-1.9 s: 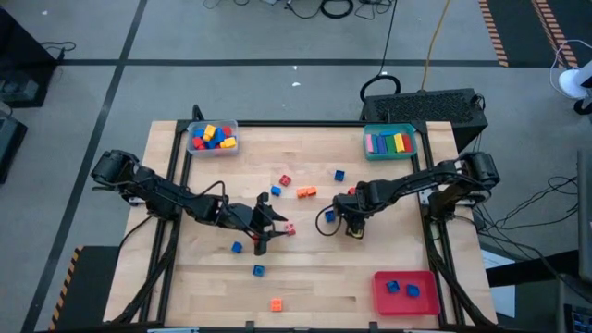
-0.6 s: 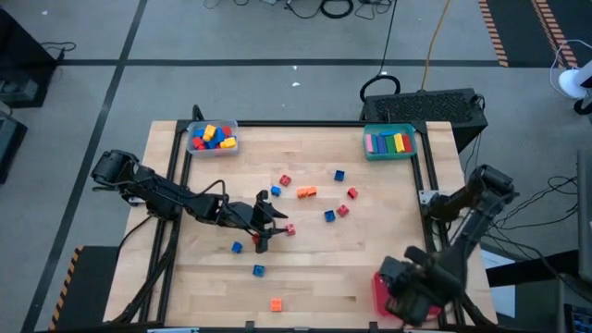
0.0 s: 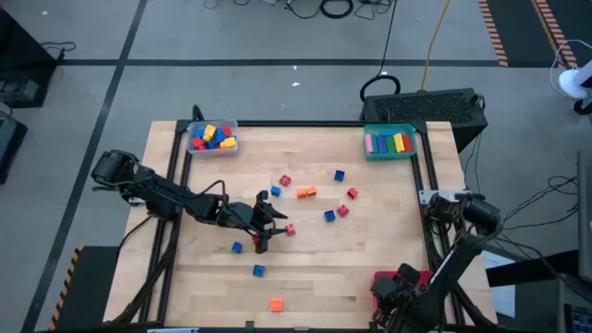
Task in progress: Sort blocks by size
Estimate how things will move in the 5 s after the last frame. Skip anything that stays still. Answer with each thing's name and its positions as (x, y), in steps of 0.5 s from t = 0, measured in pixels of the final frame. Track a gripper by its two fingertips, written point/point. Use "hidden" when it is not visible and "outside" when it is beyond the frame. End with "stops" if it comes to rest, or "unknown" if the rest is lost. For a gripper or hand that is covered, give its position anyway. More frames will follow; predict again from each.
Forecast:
robot's right gripper: (382, 295)/(388, 286) (378, 288)/(388, 275) (367, 265)/(377, 254) (347, 224)/(357, 213) (330, 179)/(341, 170) (333, 184)/(347, 171) (335, 182)/(344, 171) (343, 182)/(347, 178) (350, 204)/(354, 198) (374, 255)/(378, 248) (384, 291)/(390, 284)

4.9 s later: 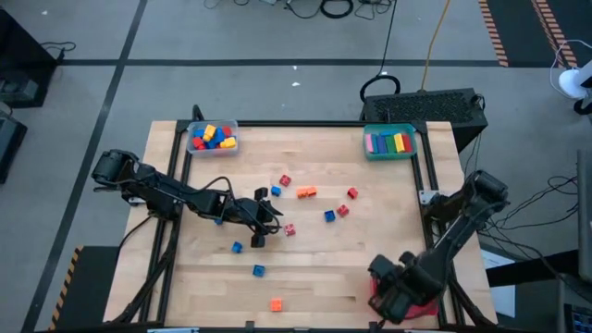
small red block: (290, 229) (290, 229) (290, 229) (290, 229) (290, 229) (291, 234) (293, 241) (295, 248) (351, 293) hidden hidden
robot's left gripper: (283, 215)/(283, 226) (283, 216)/(283, 227) (282, 218)/(282, 230) (272, 217)/(273, 229) (254, 218)/(257, 230) (254, 220)/(256, 231) (254, 219)/(257, 230) (254, 218)/(256, 230) (254, 217)/(257, 228) (255, 215)/(258, 227) (253, 221)/(256, 233)
robot's right gripper: (383, 289)/(388, 282) (384, 299)/(390, 291) (385, 296)/(396, 284) (343, 256)/(353, 244) (283, 236)/(292, 226) (284, 235)/(293, 226) (285, 224)/(293, 218) (294, 248)/(298, 242) (349, 298)/(352, 290) (396, 309)/(401, 303) (393, 301)/(404, 292)

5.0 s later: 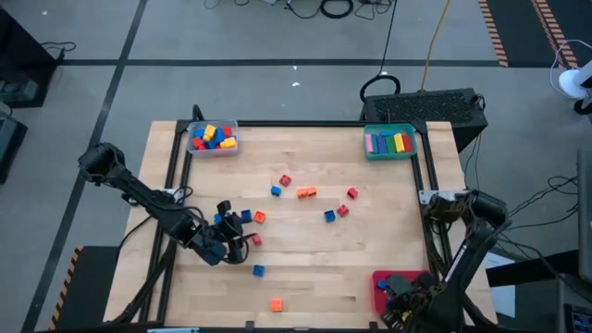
small red block: (352, 192) (352, 192) hidden hidden hidden hidden hidden hidden hidden hidden (389, 291)
robot's left gripper: (253, 221)/(256, 233) (254, 217)/(257, 229) (263, 216)/(266, 227) (264, 207)/(267, 219) (266, 200)/(269, 211) (264, 201)/(267, 212) (264, 204)/(266, 215) (267, 201)/(269, 212) stops
robot's right gripper: (393, 301)/(404, 292) (374, 249)/(385, 238) (356, 200)/(366, 191) (350, 196)/(358, 189) (349, 194)/(356, 186) (349, 193)/(351, 191) (355, 218)/(357, 215) (369, 271)/(371, 268) (390, 294)/(392, 291) (392, 289)/(400, 284) (369, 248)/(374, 243)

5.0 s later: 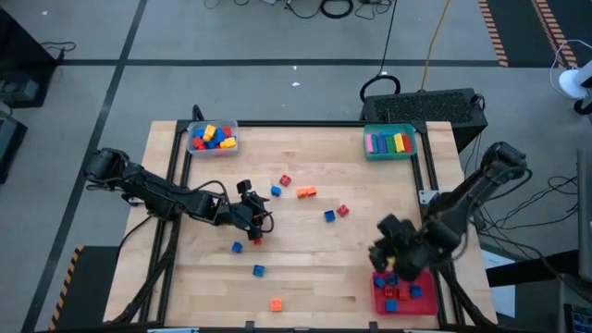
small orange block: (302, 192) (302, 192) (302, 192) hidden hidden hidden hidden hidden hidden hidden (380, 297)
robot's right gripper: (369, 248)/(374, 243) (329, 213)/(332, 206) (309, 199)/(311, 191) (301, 195)/(302, 182) (302, 192)/(302, 186) (309, 203)/(309, 199) (353, 252)/(354, 247) (382, 292)/(384, 287) (383, 296)/(386, 291) (382, 284)/(389, 274) (354, 226)/(363, 218)

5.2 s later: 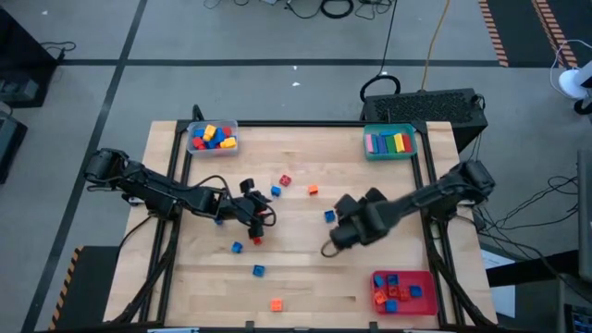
robot's left gripper: (272, 201)/(274, 212) (269, 201)/(271, 212) (270, 201)/(272, 212) (269, 201)/(272, 212) (270, 201)/(272, 212) (270, 200)/(273, 211) (271, 199)/(273, 210) (271, 197)/(274, 208) (271, 197)/(275, 208) (278, 203)/(280, 214) (294, 212)/(295, 223)
robot's right gripper: (347, 215)/(356, 206) (339, 218)/(349, 206) (340, 214)/(347, 205) (342, 224)/(346, 219) (358, 260)/(362, 254) (394, 298)/(398, 292) (393, 296)/(402, 288) (371, 283)/(378, 273) (344, 230)/(353, 222) (324, 216)/(334, 210) (326, 219)/(336, 213)

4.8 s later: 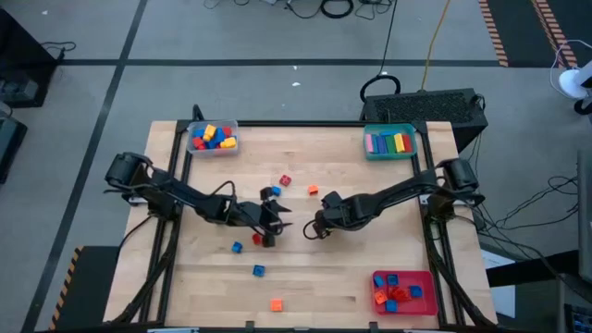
small blue block: (276, 191) (276, 191) (276, 191) (276, 191) hidden hidden hidden hidden hidden hidden (295, 223)
robot's left gripper: (291, 212)/(292, 223) (287, 201)/(288, 213) (281, 189)/(285, 198) (284, 191)/(286, 202) (280, 191)/(283, 201) (271, 185)/(272, 195) (263, 183)/(266, 193) (262, 183)/(265, 192) (280, 200)/(280, 204) (297, 219)/(295, 223) (297, 223)/(295, 228)
robot's right gripper: (325, 220)/(335, 214) (328, 214)/(333, 210) (333, 240)/(337, 235) (376, 287)/(379, 281) (388, 293)/(395, 286) (366, 266)/(374, 258) (352, 262)/(360, 253) (348, 259)/(355, 250) (329, 248)/(335, 235) (304, 236)/(306, 223) (295, 229)/(295, 216)

